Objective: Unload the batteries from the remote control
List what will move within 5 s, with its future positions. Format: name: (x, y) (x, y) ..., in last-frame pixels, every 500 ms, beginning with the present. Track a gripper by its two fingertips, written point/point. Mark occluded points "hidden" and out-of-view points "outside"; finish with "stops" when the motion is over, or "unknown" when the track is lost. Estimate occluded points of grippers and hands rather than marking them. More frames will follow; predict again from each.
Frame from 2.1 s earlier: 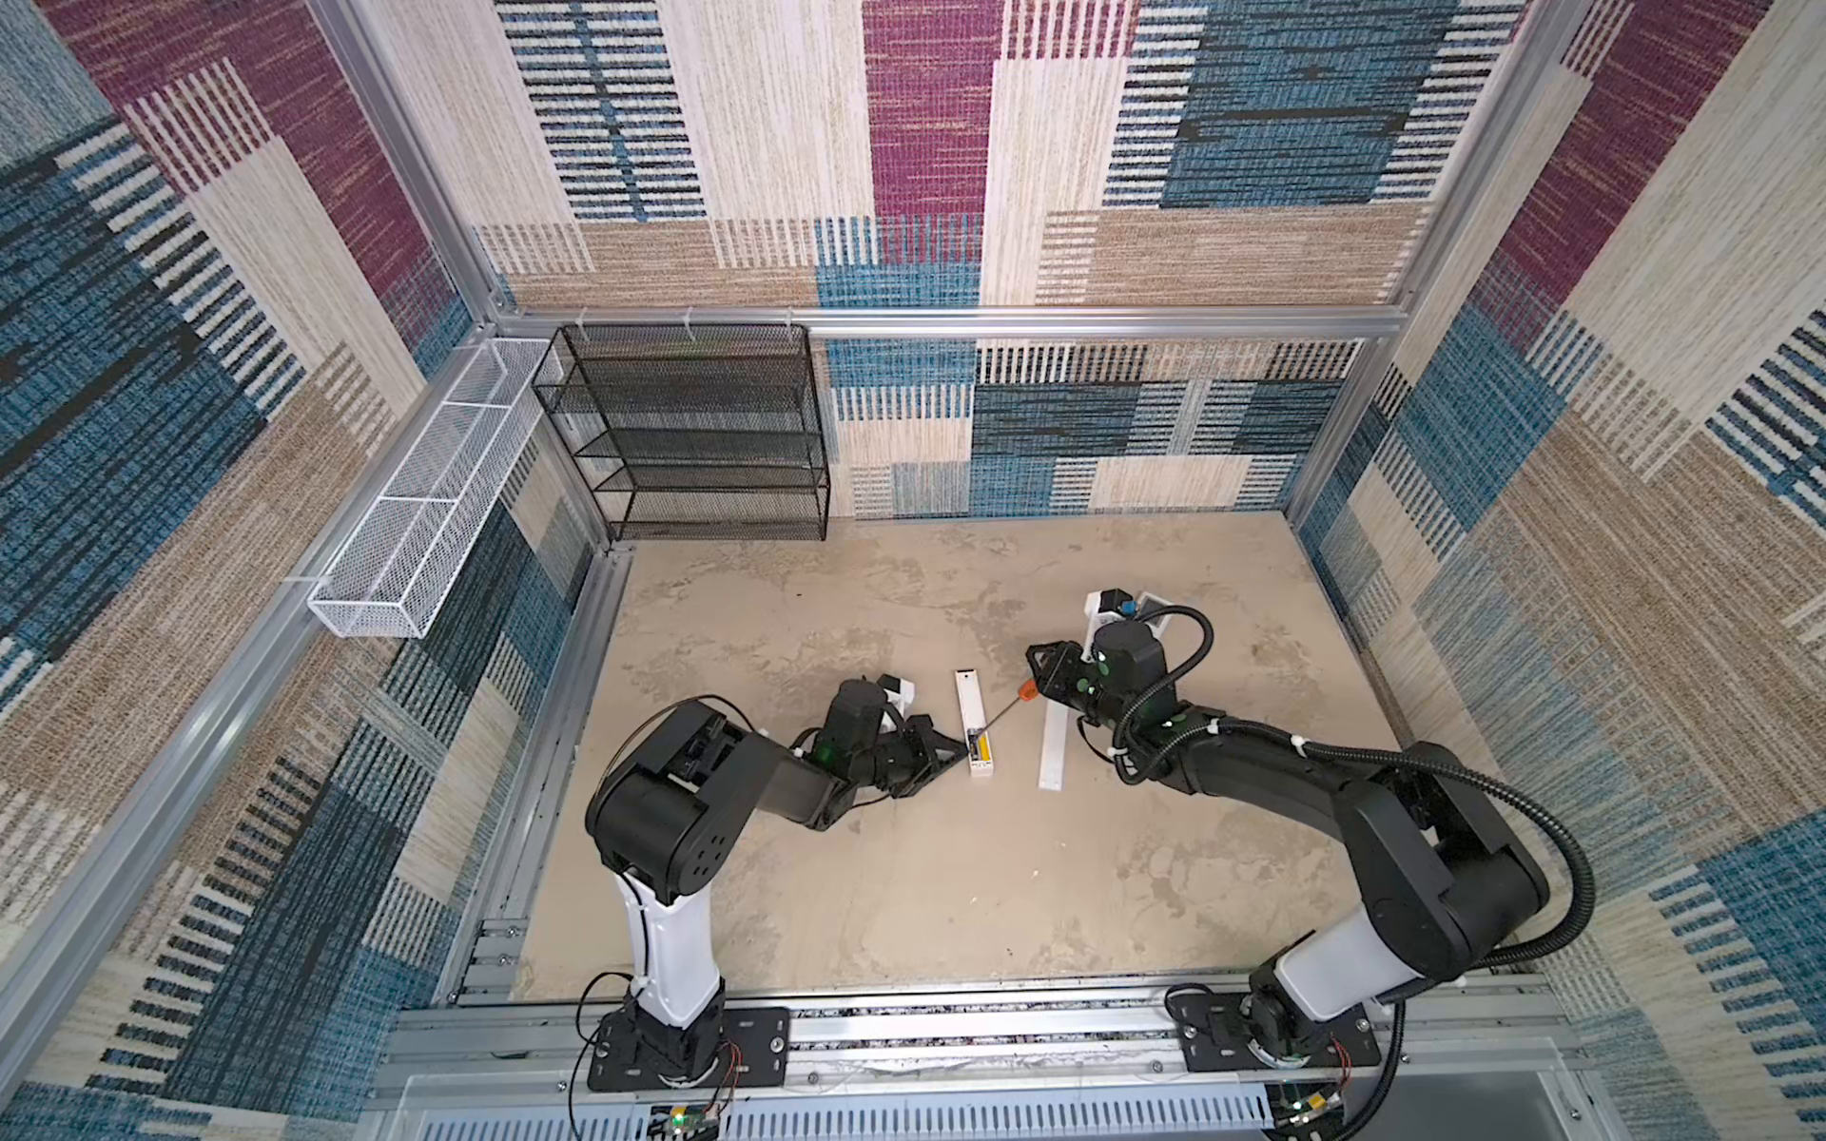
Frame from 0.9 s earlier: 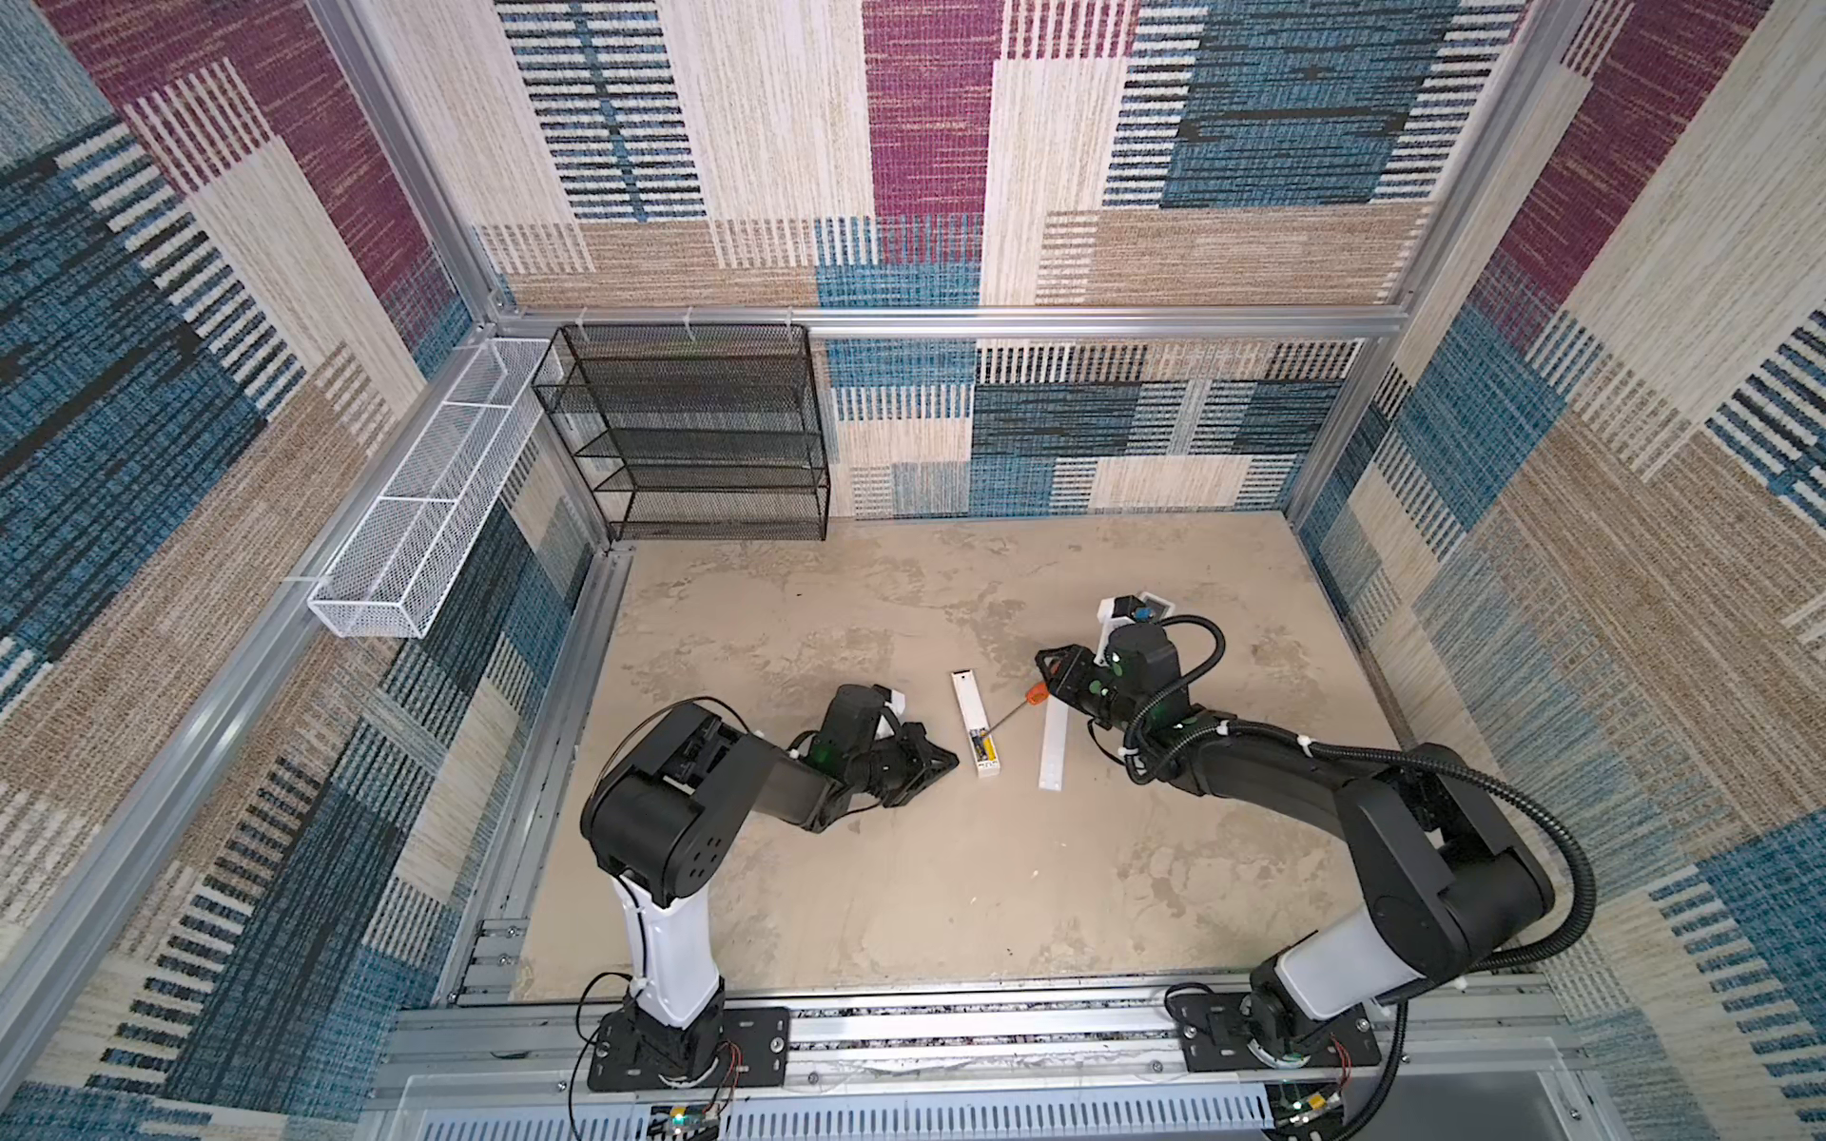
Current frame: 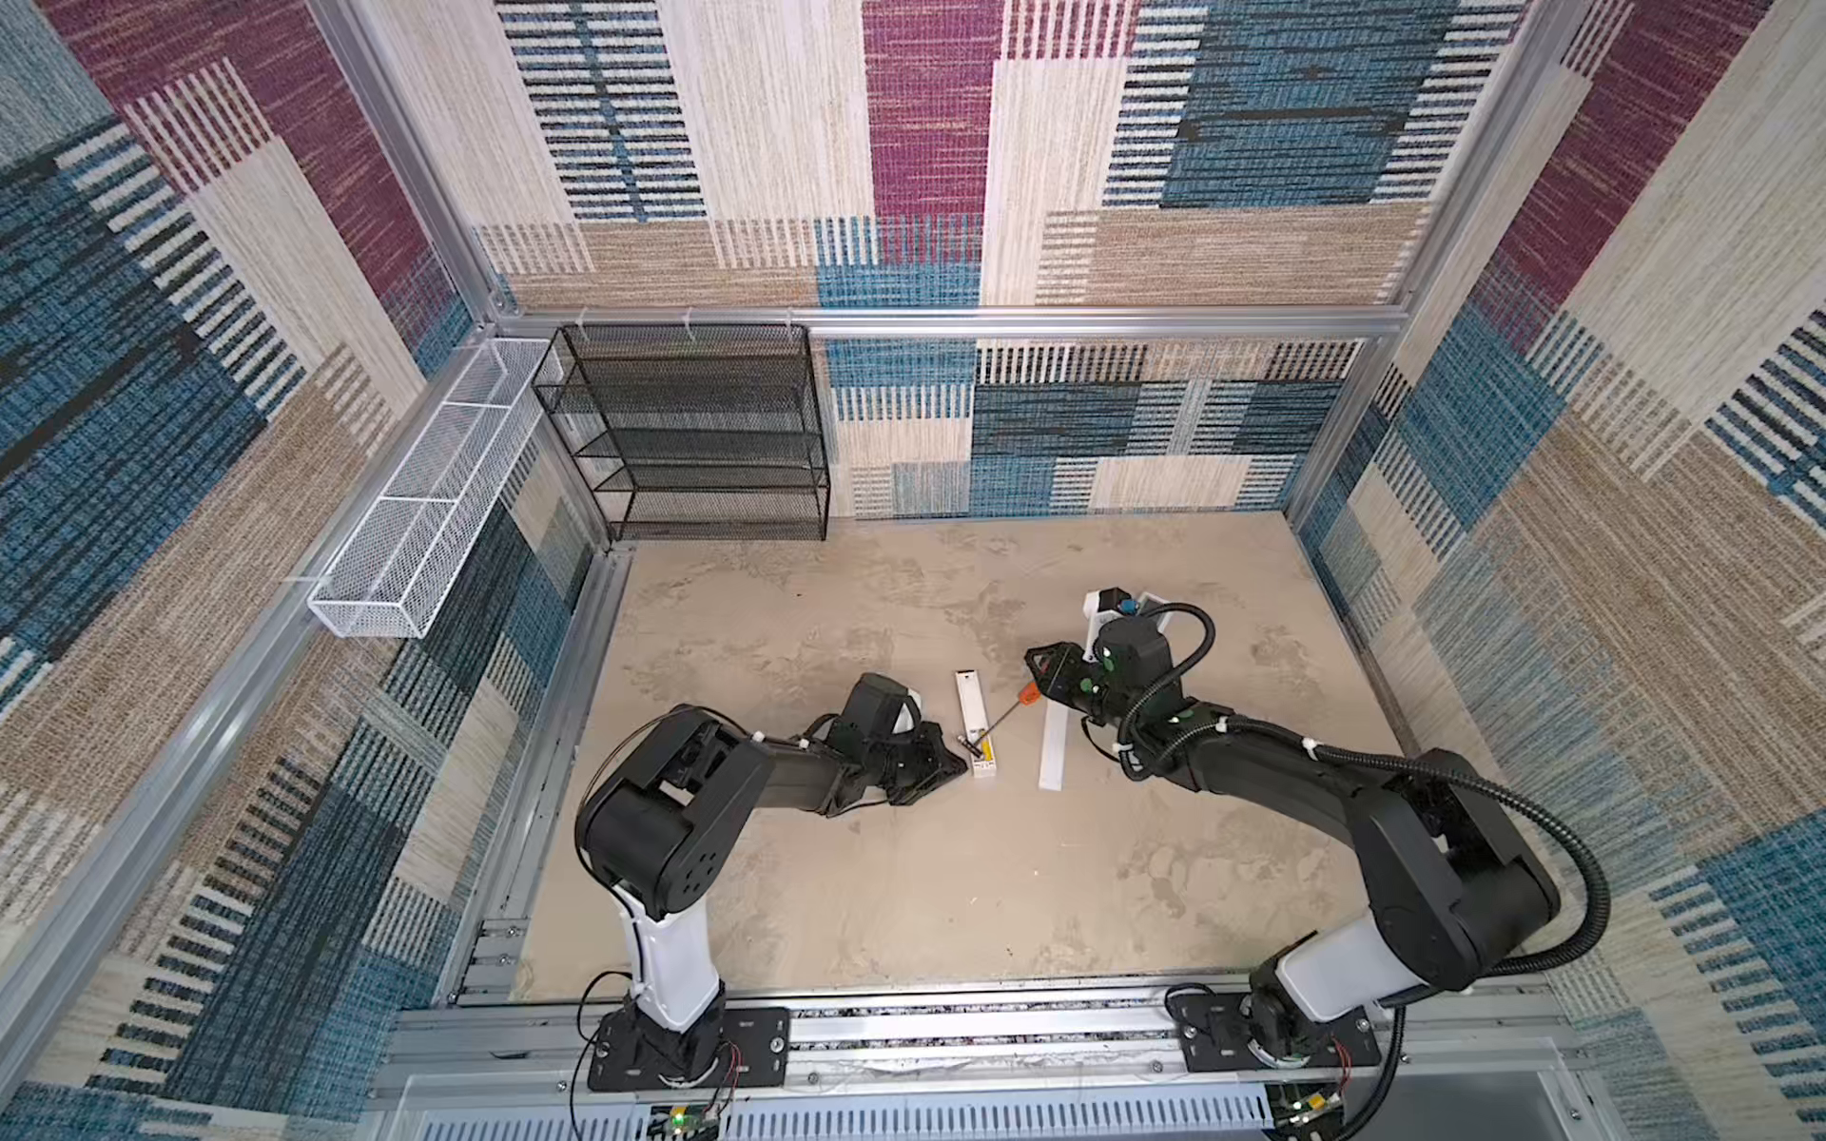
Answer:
robot's right gripper: (1028, 654)/(1040, 660) (1023, 657)/(1036, 662) (1027, 640)/(1040, 644) (1019, 632)/(1035, 633) (1009, 639)/(1026, 639) (1015, 634)/(1033, 633) (1011, 635)/(1028, 634) (999, 647)/(1016, 646) (998, 646)/(1015, 644) stops

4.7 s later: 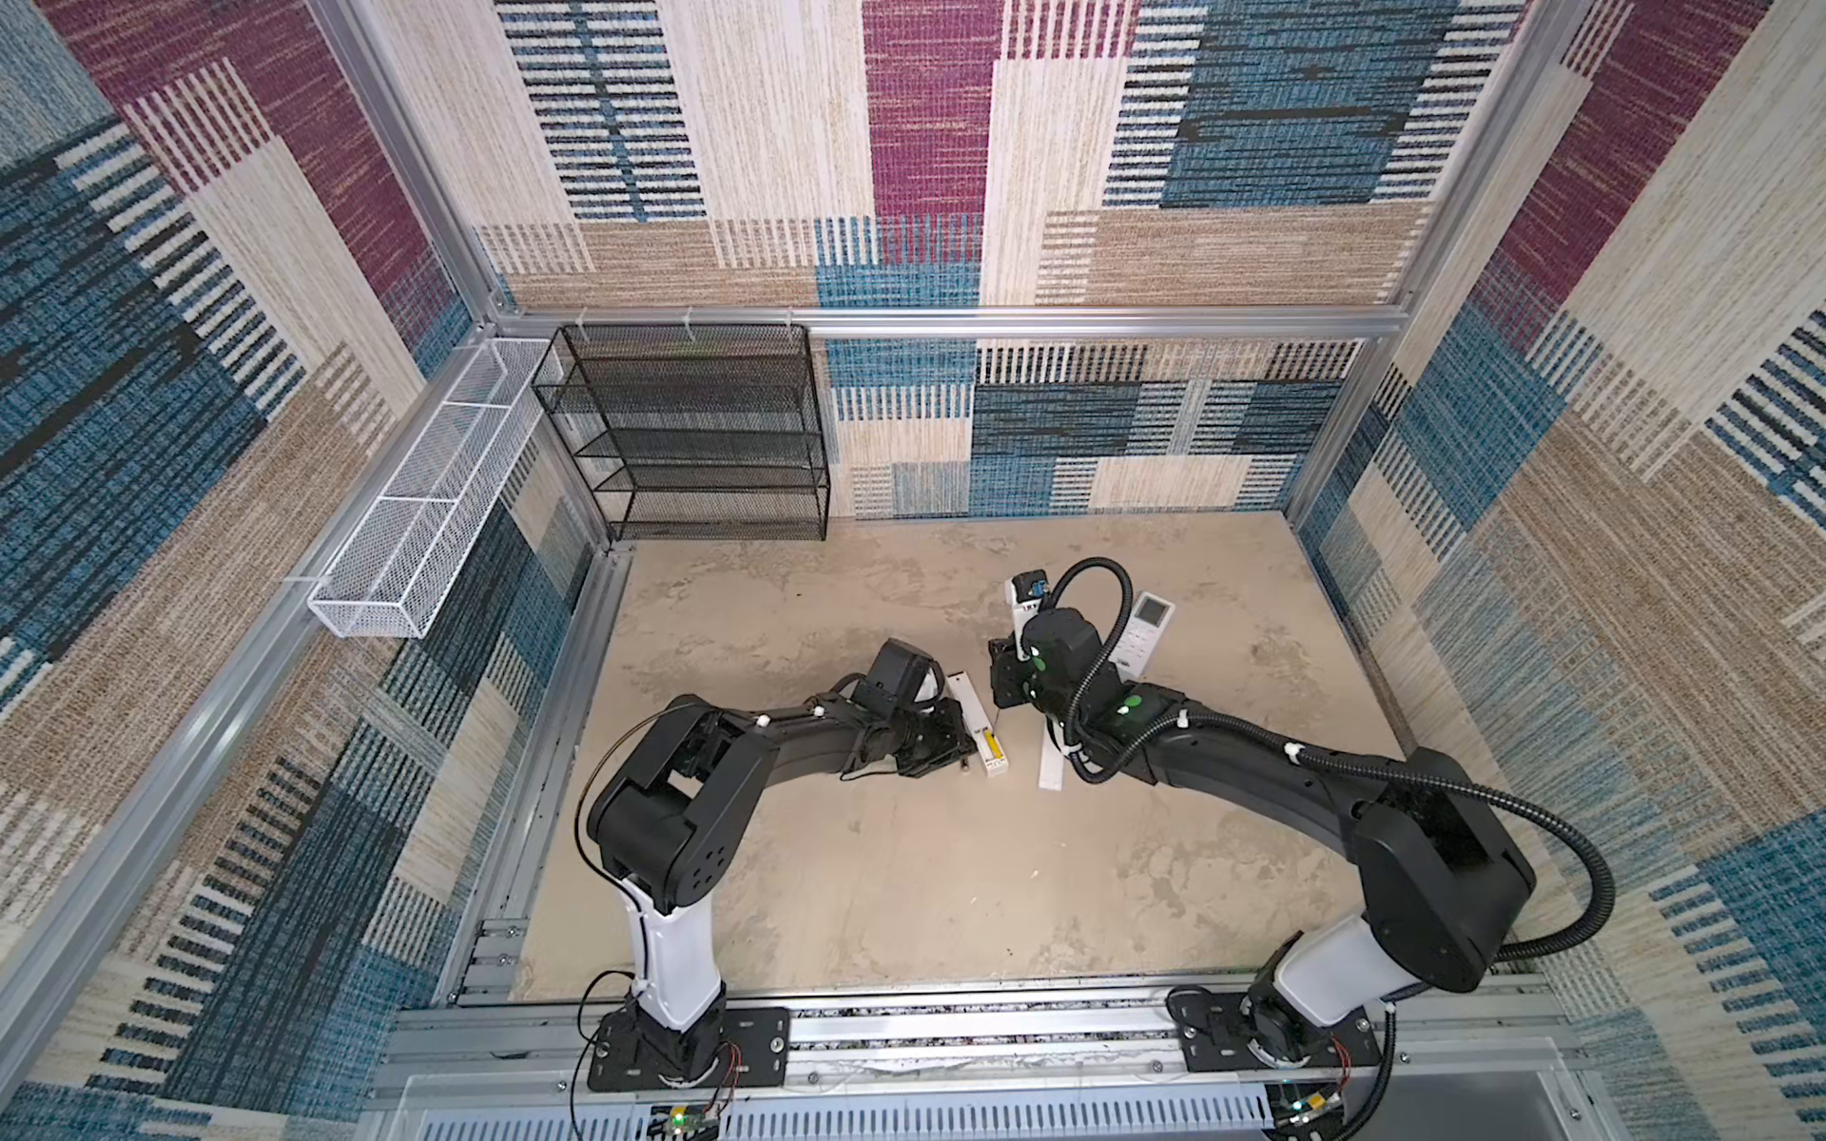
robot's right gripper: (990, 647)/(1007, 643) (979, 652)/(996, 647) (985, 649)/(1001, 644) (999, 647)/(1016, 645) (1013, 647)/(1029, 647) (1021, 646)/(1036, 648) (1027, 647)/(1042, 649) (1020, 651)/(1036, 651) (1008, 647)/(1024, 647) stops

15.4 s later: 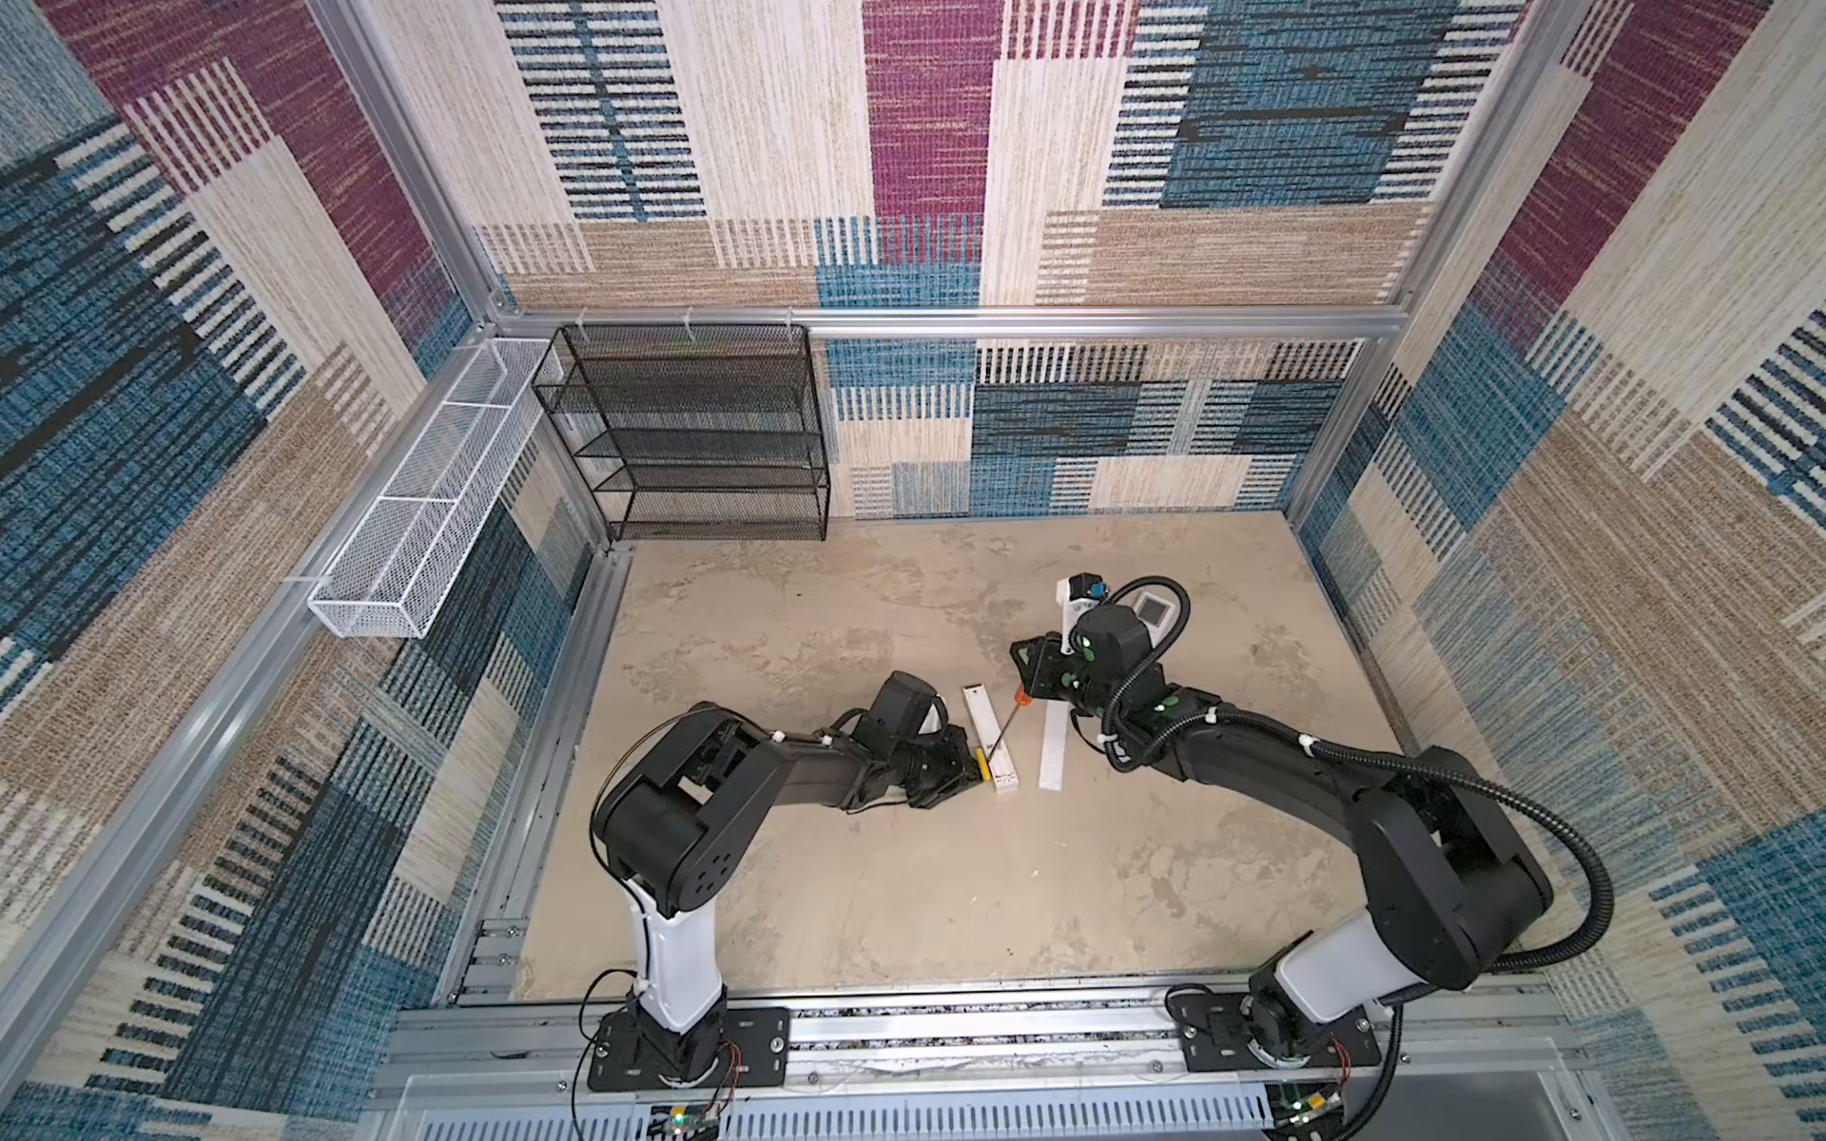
orange-handled screwdriver: (1016, 710) (1021, 699) (1110, 672) (1165, 730) (1178, 764) stops
white remote with display: (1136, 636) (1136, 636) (1136, 636) (1136, 636) (1136, 636) (1136, 636) (1136, 636) (1136, 636) (1137, 636) (1117, 639) (1087, 643)
robot's left gripper: (987, 776)/(988, 775) (974, 771)/(974, 771) (966, 740)/(966, 740) (883, 722)/(885, 721) (865, 759)/(866, 758) (868, 771)/(869, 770) (868, 753)/(869, 752) (916, 723)/(919, 722) (914, 731)/(918, 730) (907, 739)/(911, 738) (902, 746)/(907, 744)
robot's right gripper: (1012, 648)/(1026, 650) (1021, 637)/(1035, 639) (1104, 602)/(1119, 605) (1178, 677)/(1194, 683) (1181, 713)/(1204, 722) (1177, 714)/(1209, 726) (1176, 661)/(1219, 677) (1142, 631)/(1188, 650) (1116, 643)/(1167, 659) (1103, 644)/(1141, 649) (1090, 660)/(1126, 664)

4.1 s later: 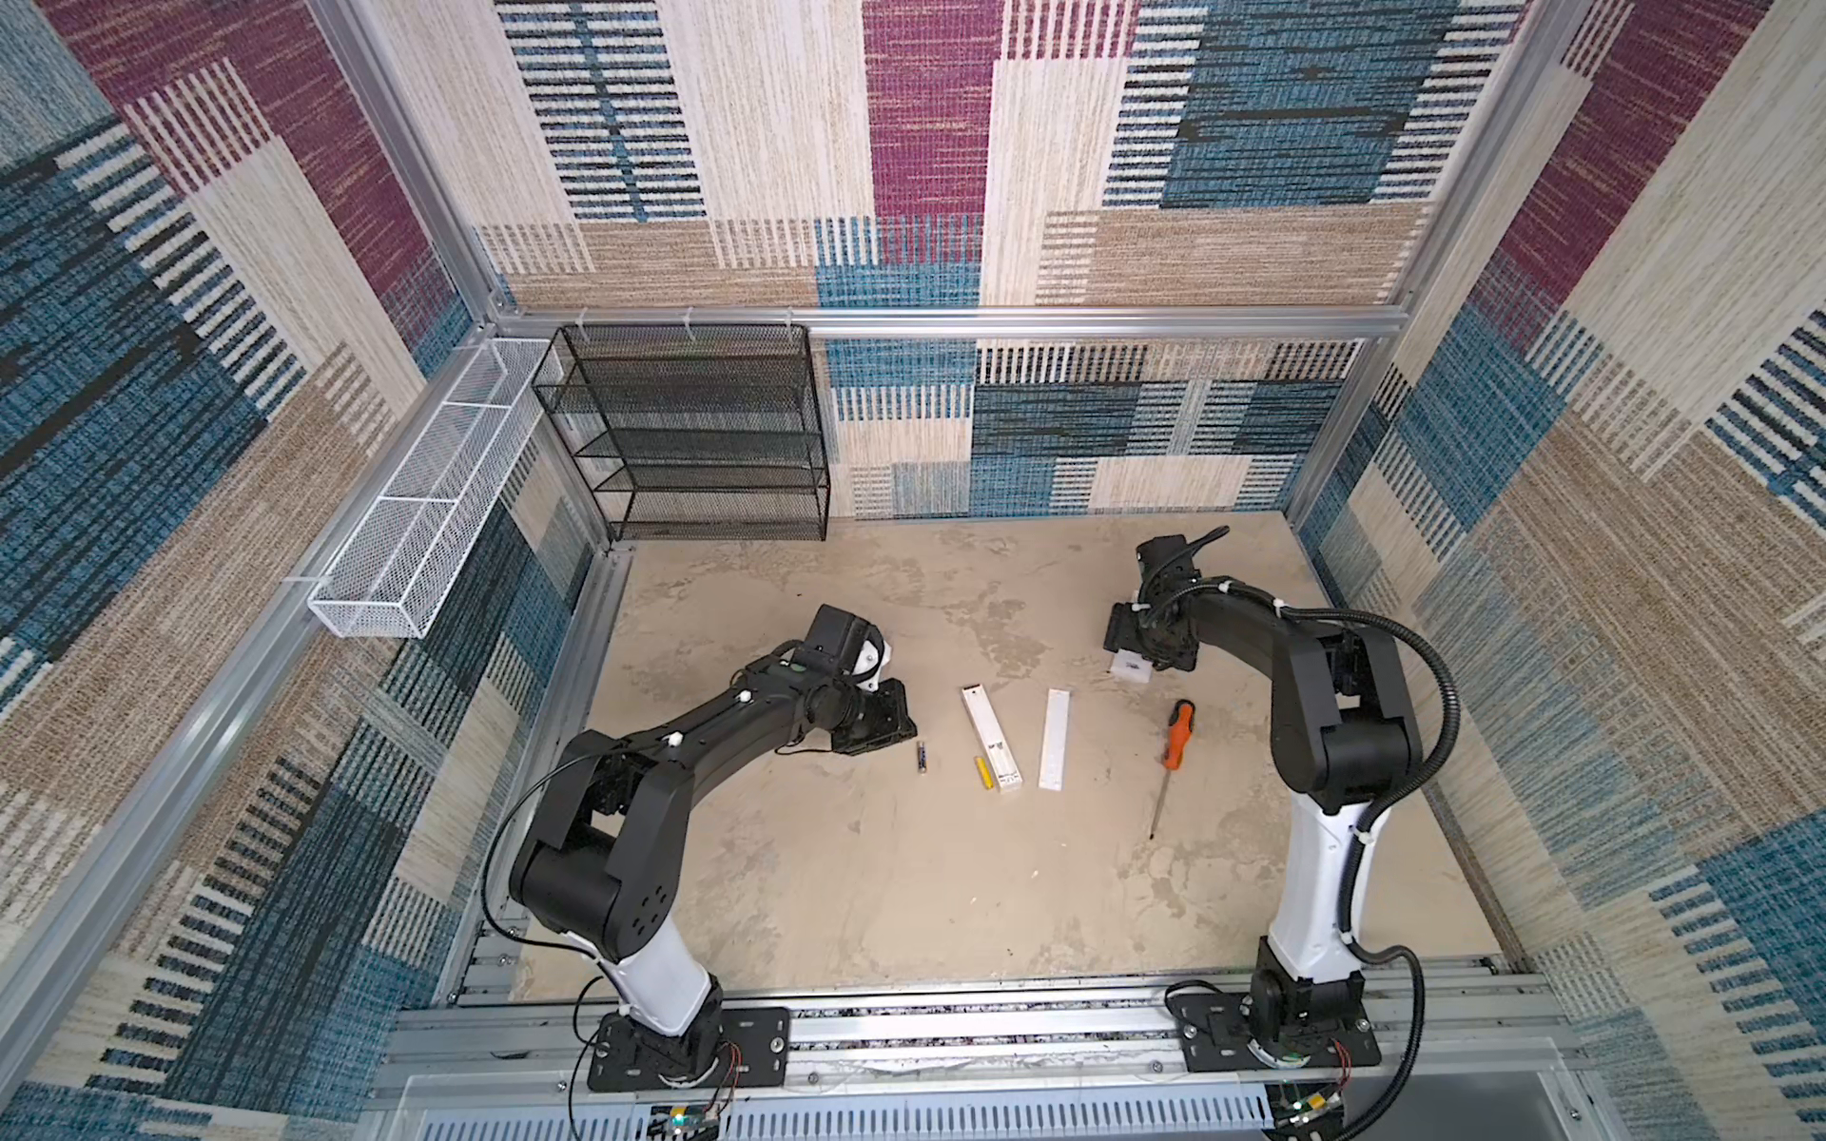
white remote with display: (1138, 636) (1109, 640) (1079, 644) (1044, 650) (987, 661) (939, 666) (930, 646) (922, 625) (927, 602) stops
robot's left gripper: (913, 733)/(917, 731) (906, 742)/(910, 740) (904, 746)/(908, 744) (925, 698)/(943, 689) (930, 664)/(952, 655) (937, 663)/(950, 656) (930, 650)/(938, 645) (917, 612)/(922, 609) stops
robot's right gripper: (1115, 641)/(1165, 655) (1100, 651)/(1136, 655) (1081, 662)/(1117, 666) (1020, 660)/(1055, 658) (942, 679)/(974, 672) (929, 685)/(961, 676) (935, 658)/(979, 644) (960, 658)/(981, 650) (954, 657)/(958, 654) (943, 655)/(944, 653) (943, 652)/(944, 650)

